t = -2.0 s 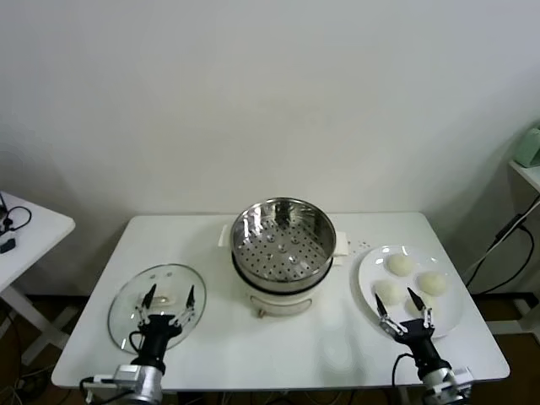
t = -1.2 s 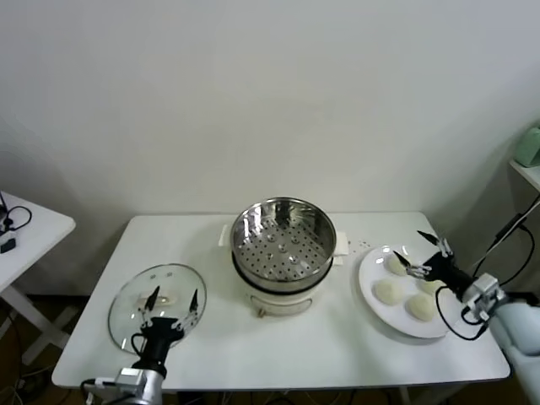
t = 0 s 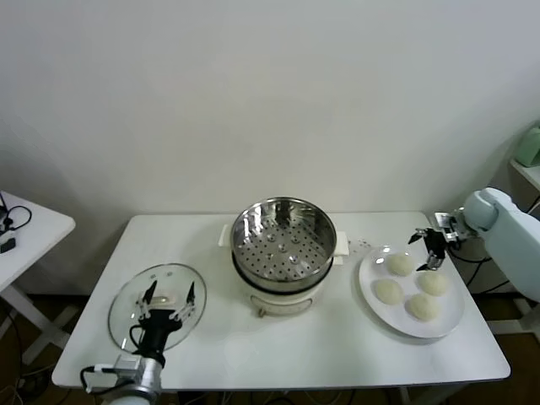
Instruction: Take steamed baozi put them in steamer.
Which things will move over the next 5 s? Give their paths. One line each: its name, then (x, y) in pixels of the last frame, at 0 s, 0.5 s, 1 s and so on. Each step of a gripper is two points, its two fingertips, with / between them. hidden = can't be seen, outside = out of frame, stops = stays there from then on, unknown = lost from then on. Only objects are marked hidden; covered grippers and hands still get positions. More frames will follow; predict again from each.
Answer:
white baozi: (400, 264) (400, 264) (400, 264) (401, 262) (391, 227) (344, 200) (300, 208) (289, 220) (289, 225) stops
robot's left gripper: (155, 284)/(190, 284) (152, 286)/(188, 286) (152, 289)/(188, 288) (152, 293)/(187, 292) (153, 294)/(188, 293) (155, 294)/(190, 294) (150, 298)/(186, 298) (149, 301)/(185, 301) (150, 302)/(186, 303) (149, 302)/(185, 302) (154, 300)/(190, 300)
robot's right gripper: (406, 245)/(413, 272) (399, 251)/(406, 277) (396, 255)/(402, 276) (397, 249)/(403, 270) (376, 212)/(389, 232) (324, 192)/(347, 204) (280, 211)/(304, 216) (278, 221)/(302, 226) (275, 227)/(300, 232) (280, 218)/(309, 223) (320, 195)/(346, 216)

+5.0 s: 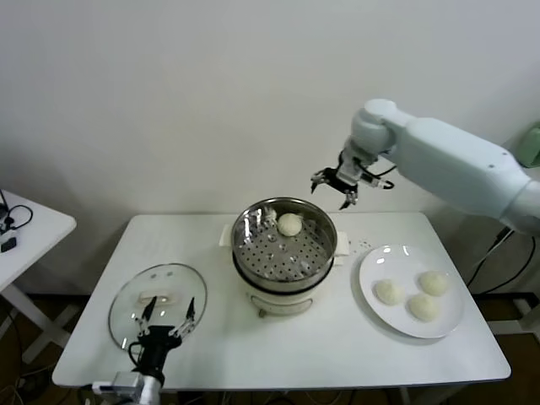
white baozi: (388, 292) (388, 292) (388, 292) (388, 292) (388, 288) (388, 277) (386, 255) (346, 224) (299, 202) (271, 229) (261, 240)
robot's right gripper: (320, 195)/(346, 216) (376, 231)/(391, 260) (385, 269)/(397, 298) (380, 279)/(393, 306) (381, 281)/(393, 307) (381, 279)/(391, 302) (380, 242)/(388, 265) (350, 182)/(356, 205) (292, 198)/(298, 221) (263, 225)/(270, 248) (258, 233)/(265, 255)

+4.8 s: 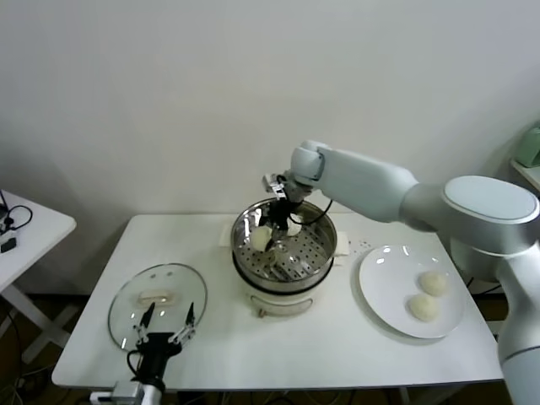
white baozi: (423, 307) (423, 307) (423, 307) (423, 307) (423, 307) (423, 307) (423, 307) (423, 307) (423, 307) (423, 305) (418, 290)
robot's left gripper: (153, 305)/(189, 304) (152, 308)/(189, 307) (151, 308)/(188, 307) (153, 306)/(190, 305) (149, 308)/(186, 307) (148, 315)/(186, 313) stops
robot's right gripper: (258, 231)/(265, 253) (256, 235)/(263, 257) (258, 231)/(268, 257) (296, 210)/(310, 237) (367, 232)/(384, 261) (404, 272)/(423, 301) (416, 289)/(435, 319) (414, 295)/(433, 323) (414, 296)/(432, 323) (414, 297)/(430, 322) (412, 290)/(428, 314)

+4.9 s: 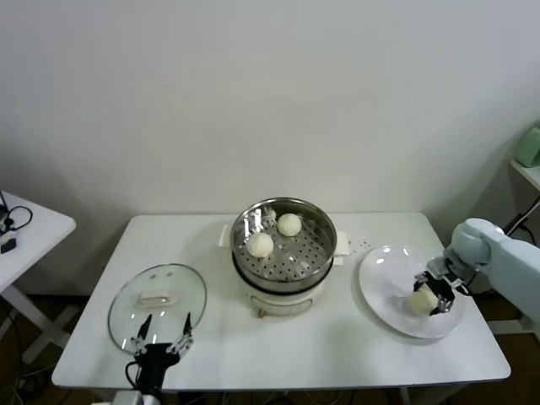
white baozi: (423, 302) (398, 244) (349, 220) (311, 238) (283, 262) (277, 269) (278, 270) stops
robot's left gripper: (150, 318)/(187, 315) (152, 316)/(189, 314) (156, 317)/(192, 316) (157, 323)/(193, 322) (158, 325)/(194, 324) (161, 325)/(196, 324) (161, 326)/(197, 325) (161, 327)/(197, 326) (161, 326)/(197, 325) (161, 325)/(197, 324) (163, 313)/(198, 314)
robot's right gripper: (413, 294)/(429, 318) (391, 245)/(412, 264) (336, 212)/(363, 221) (287, 243)/(315, 245) (268, 263)/(295, 262) (262, 273)/(288, 273) (261, 277)/(288, 276) (266, 277)/(293, 276) (265, 276)/(298, 275) (269, 261)/(303, 261) (312, 214)/(340, 236)

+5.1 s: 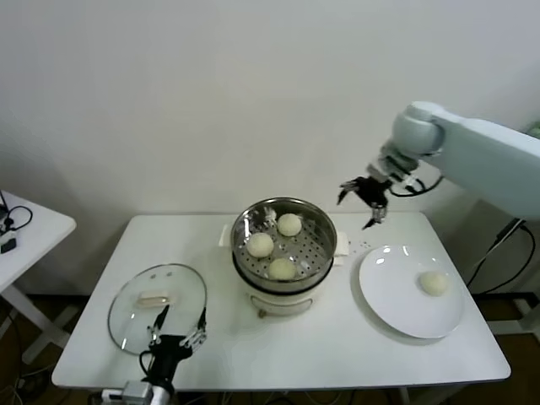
white baozi: (433, 283) (433, 283) (433, 283) (433, 283) (433, 283) (431, 273) (401, 231) (347, 203) (329, 211) (321, 227) (314, 242)
robot's left gripper: (165, 310)/(200, 311) (171, 305)/(206, 308) (172, 307)/(207, 310) (175, 311)/(210, 315) (176, 311)/(211, 315) (177, 312)/(212, 315) (178, 312)/(214, 315) (186, 308)/(222, 311) (197, 303)/(232, 307) (200, 304)/(235, 309) (200, 306)/(235, 311)
robot's right gripper: (330, 209)/(355, 233) (405, 228)/(422, 256) (430, 256)/(447, 283) (430, 268)/(445, 295) (426, 272)/(439, 299) (428, 270)/(439, 294) (402, 231)/(408, 254) (353, 192)/(359, 214) (299, 205)/(304, 227) (298, 228)/(303, 250) (309, 237)/(313, 260)

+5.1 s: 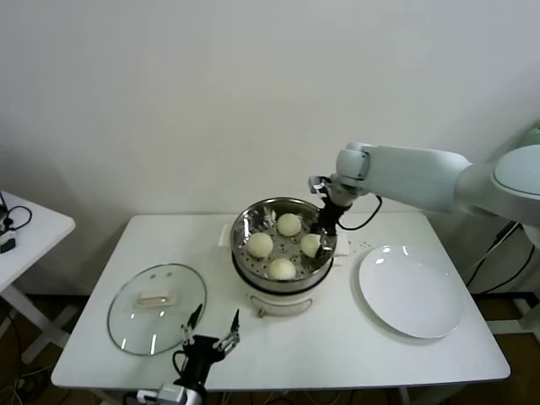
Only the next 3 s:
robot's left gripper: (200, 307)/(235, 311) (201, 306)/(236, 311) (199, 306)/(234, 311) (195, 306)/(230, 310) (185, 295)/(220, 298) (181, 291)/(217, 294) (175, 290)/(211, 293)
robot's right gripper: (310, 238)/(314, 260) (310, 238)/(315, 263) (305, 221)/(310, 247) (312, 210)/(315, 237) (322, 198)/(319, 226) (352, 187)/(336, 213) (389, 204)/(362, 222)

